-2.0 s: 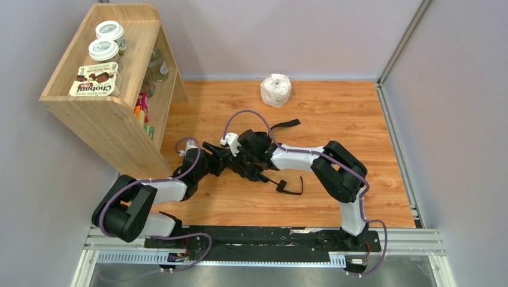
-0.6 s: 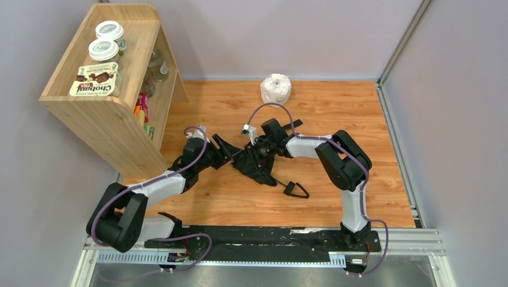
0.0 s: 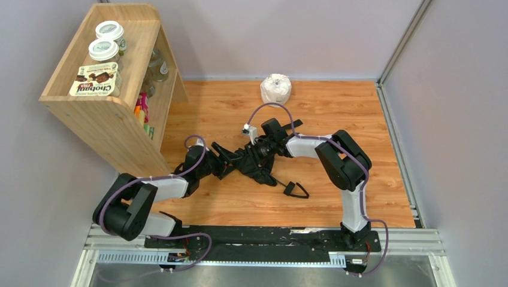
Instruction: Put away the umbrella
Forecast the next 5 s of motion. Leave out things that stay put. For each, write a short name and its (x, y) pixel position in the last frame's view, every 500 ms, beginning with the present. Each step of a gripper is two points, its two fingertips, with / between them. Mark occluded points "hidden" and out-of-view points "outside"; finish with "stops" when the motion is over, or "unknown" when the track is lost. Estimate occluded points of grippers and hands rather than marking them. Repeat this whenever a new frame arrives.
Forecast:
black folding umbrella: (259, 163) (260, 163) (263, 163) (268, 165) (267, 165) (266, 166) (266, 166) (266, 165) (267, 165) (269, 164) (274, 162)
robot's left gripper: (235, 166)/(241, 156) (241, 163)/(247, 154) (245, 160)/(245, 160) (244, 164)/(244, 164) (241, 165)/(242, 163) (235, 171)/(240, 161) (235, 172)/(242, 160) (242, 169)/(251, 157) (246, 168)/(247, 167) (251, 167)/(251, 167) (251, 167)/(251, 167)
robot's right gripper: (243, 173)/(245, 171) (245, 171)/(247, 170) (247, 170)/(250, 168) (248, 175)/(259, 169) (252, 174)/(253, 174) (251, 174)/(251, 174) (251, 173)/(251, 173) (252, 173)/(253, 172) (252, 173)/(252, 173) (248, 178)/(263, 164) (250, 183)/(264, 165)

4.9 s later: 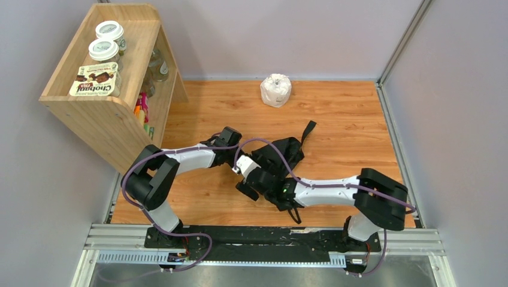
black folding umbrella: (274, 162) (273, 161) (265, 158) (261, 157) (262, 158) (264, 160) (266, 161) (268, 160) (268, 159) (264, 157) (259, 158)
robot's left gripper: (251, 167)/(251, 167) (251, 167)/(251, 167) (232, 166)/(244, 156) (233, 171)/(243, 159) (238, 170)/(247, 158) (244, 162)/(244, 162) (244, 164)/(244, 164) (244, 166)/(244, 166) (245, 165)/(245, 165) (227, 162)/(238, 151) (234, 168)/(243, 157)
robot's right gripper: (251, 185)/(265, 167) (256, 175)/(259, 173) (252, 169)/(253, 169) (251, 167)/(252, 167) (252, 170)/(252, 170) (253, 169)/(253, 169) (247, 174)/(260, 167) (248, 180)/(261, 162) (259, 174)/(260, 172) (251, 173)/(253, 171) (248, 172)/(250, 171)

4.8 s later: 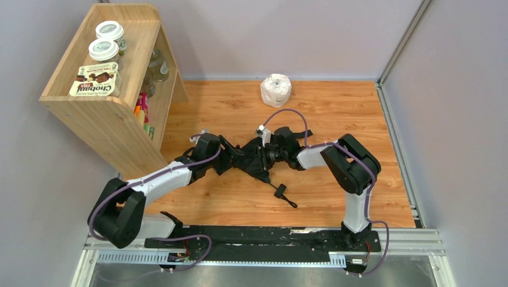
robot's left gripper: (232, 164)/(242, 153) (239, 168)/(247, 156) (244, 165)/(247, 160) (246, 164)/(250, 158) (246, 164)/(250, 158) (246, 162)/(251, 156) (238, 162)/(248, 152) (241, 166)/(251, 155) (248, 166)/(251, 162) stops
robot's right gripper: (248, 172)/(250, 171) (248, 171)/(250, 171) (250, 170)/(254, 170) (251, 169)/(267, 158) (250, 170)/(264, 154) (253, 169)/(258, 165) (250, 170)/(254, 168) (250, 171)/(252, 171) (253, 171)/(256, 171) (253, 167)/(268, 157) (250, 172)/(263, 158)

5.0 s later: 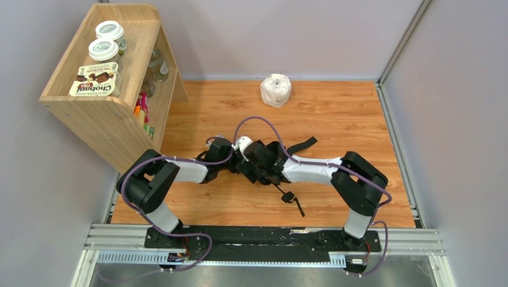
black folding umbrella: (263, 165) (260, 166) (257, 166) (259, 168) (259, 171) (261, 174) (258, 175) (254, 172) (256, 170) stops
robot's left gripper: (250, 166)/(253, 162) (244, 167)/(249, 161) (233, 171)/(242, 161) (245, 165)/(247, 163) (244, 173)/(248, 168) (243, 175)/(246, 170) (232, 178)/(243, 167) (232, 177)/(242, 166) (242, 170)/(250, 160) (249, 161)/(250, 159) (253, 161)/(254, 159)
robot's right gripper: (250, 173)/(263, 158) (250, 175)/(256, 169) (245, 174)/(248, 173) (246, 172)/(249, 173) (241, 176)/(257, 165) (247, 180)/(253, 174) (246, 180)/(250, 177) (244, 175)/(246, 174) (245, 170)/(247, 171) (243, 168)/(254, 167) (250, 170)/(268, 161)

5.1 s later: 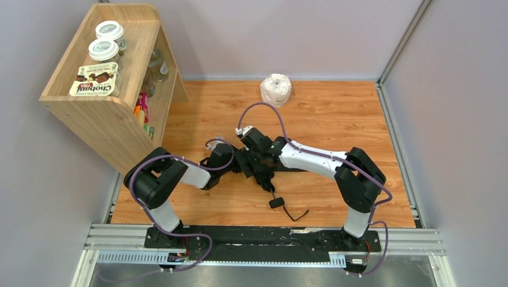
black folding umbrella: (259, 167) (255, 168) (251, 169) (249, 169) (251, 169) (252, 168) (253, 169) (253, 170) (252, 170) (247, 171) (246, 173)
robot's left gripper: (253, 162)/(254, 159) (245, 167)/(250, 160) (230, 173)/(240, 162) (233, 171)/(242, 159) (234, 167)/(244, 155) (241, 170)/(243, 167) (243, 171)/(246, 166) (243, 170)/(247, 165) (242, 169)/(246, 164) (228, 174)/(239, 163) (236, 172)/(237, 170)
robot's right gripper: (247, 172)/(264, 161) (256, 173)/(258, 172) (245, 172)/(247, 171) (246, 171)/(248, 170) (245, 172)/(248, 171) (247, 172)/(249, 170) (241, 181)/(256, 167) (243, 172)/(256, 160) (248, 170)/(248, 170) (240, 171)/(240, 171) (241, 171)/(241, 171)

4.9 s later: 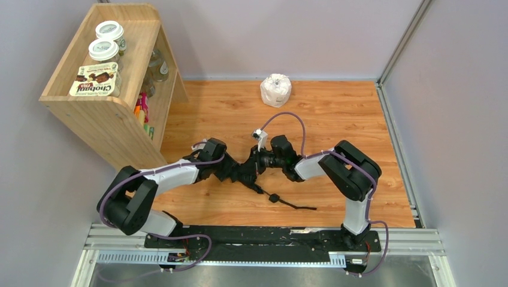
robot's right gripper: (241, 172)/(241, 171) (237, 177)/(248, 169) (243, 183)/(260, 171) (247, 181)/(252, 177) (239, 185)/(242, 182) (241, 182)/(243, 180) (237, 192)/(251, 178) (245, 184)/(248, 182) stops

